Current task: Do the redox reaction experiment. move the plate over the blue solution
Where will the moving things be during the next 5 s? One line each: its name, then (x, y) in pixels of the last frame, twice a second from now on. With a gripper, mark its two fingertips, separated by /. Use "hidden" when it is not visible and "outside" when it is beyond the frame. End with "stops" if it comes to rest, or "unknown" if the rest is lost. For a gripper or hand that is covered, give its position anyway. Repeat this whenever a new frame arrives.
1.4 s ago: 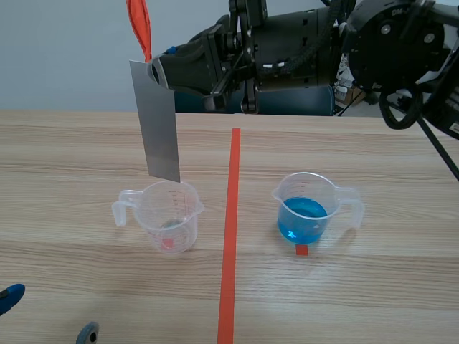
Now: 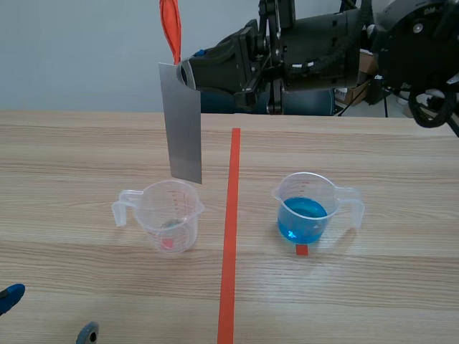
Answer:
metal plate with red clip: (182, 119) (248, 114) (311, 96) (357, 75) (349, 84) (341, 93) (339, 96) stops
robot's left gripper: (24, 295)/(87, 328) outside outside outside (2, 173)/(2, 173) (112, 195)/(112, 195) (165, 182)/(165, 182) (239, 170)/(239, 170) (246, 165)/(246, 165) stops
robot's right gripper: (187, 69)/(188, 68) (255, 68)/(256, 67) (347, 40)/(348, 40) (391, 19)/(392, 18) (387, 39)/(388, 38) (368, 37)/(368, 36) stops

